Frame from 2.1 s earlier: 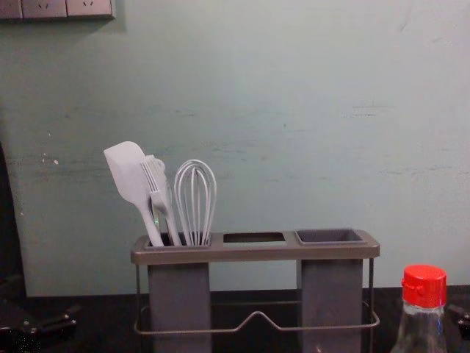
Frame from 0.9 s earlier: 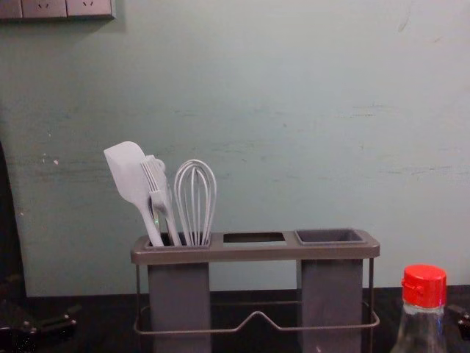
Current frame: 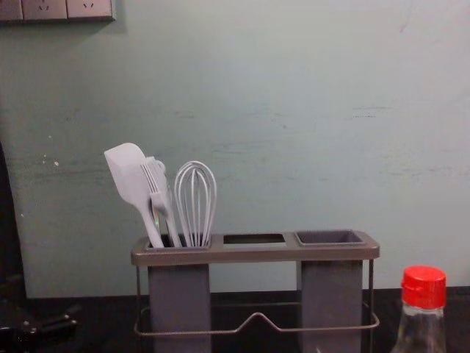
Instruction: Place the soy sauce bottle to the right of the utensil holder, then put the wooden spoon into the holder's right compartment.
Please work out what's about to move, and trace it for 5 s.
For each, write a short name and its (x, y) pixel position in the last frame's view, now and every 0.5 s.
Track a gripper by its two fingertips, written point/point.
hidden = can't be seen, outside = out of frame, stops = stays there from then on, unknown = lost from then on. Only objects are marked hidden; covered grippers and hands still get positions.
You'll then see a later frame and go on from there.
soy sauce bottle with red cap: (422, 318) (422, 318) (422, 318) (422, 318) (422, 317) (427, 316) (456, 307) (451, 297) (429, 291) (410, 293) (397, 296)
right gripper: outside outside (422, 309)/(462, 276) (381, 301)/(431, 269) (383, 290)/(425, 267) (394, 279)/(419, 265) (436, 242)/(460, 231) (439, 221)/(461, 214) (412, 218)/(438, 214) (392, 223)/(419, 219) (381, 222)/(411, 218)

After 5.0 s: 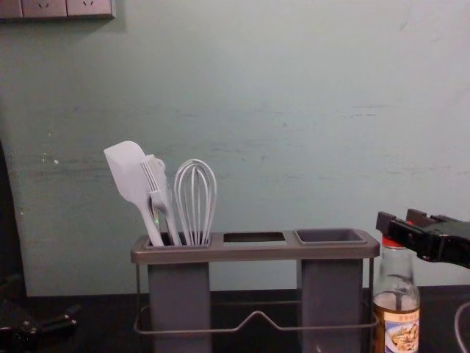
right gripper: (381, 222)/(411, 218) (389, 164)/(441, 161) (366, 202)/(418, 188) (355, 330)/(406, 307) (375, 346)/(426, 343) (375, 346)/(426, 343) outside outside outside outside outside

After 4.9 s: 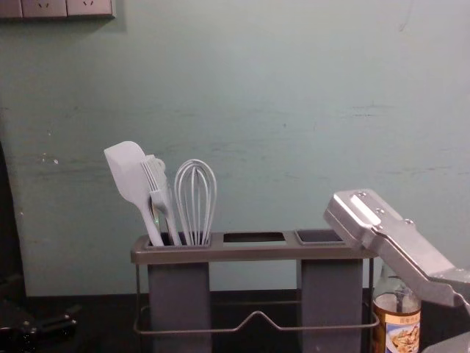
wooden spoon: hidden hidden hidden hidden (366, 307) (413, 245) (440, 200) (439, 199) (428, 189) (375, 138) (323, 98)
right gripper: outside outside outside outside (325, 310)/(385, 292) (359, 220)/(421, 200) (388, 168)/(459, 151) (388, 167)/(458, 150) (377, 150)/(446, 134) (326, 76)/(391, 67) (280, 43)/(339, 36)

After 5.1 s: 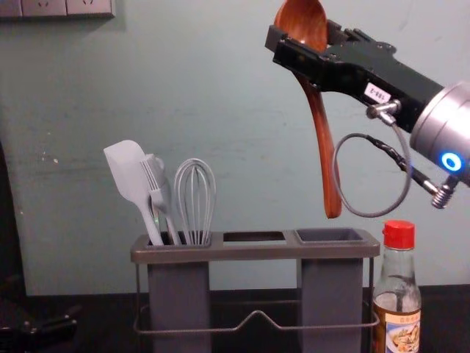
wooden spoon: (313, 90) (316, 121) (320, 152) (323, 182) (328, 201) (323, 221) (311, 243) stops
right gripper: (271, 37)/(328, 30) (275, 68)/(331, 59) (279, 98)/(334, 87) (283, 128)/(337, 115) (288, 150)/(342, 137) (291, 155)/(346, 142) (291, 151)/(350, 137) (307, 115)/(368, 107) (416, 62)/(469, 55) (459, 159)/(469, 151) (433, 258)/(469, 250)

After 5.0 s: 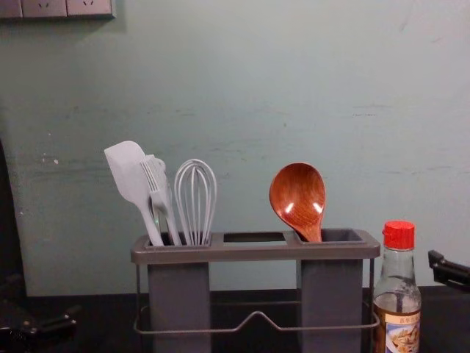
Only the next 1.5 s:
right gripper: (433, 258)/(469, 250) (435, 268)/(469, 259) (441, 269)/(469, 260) (445, 270)/(469, 261)

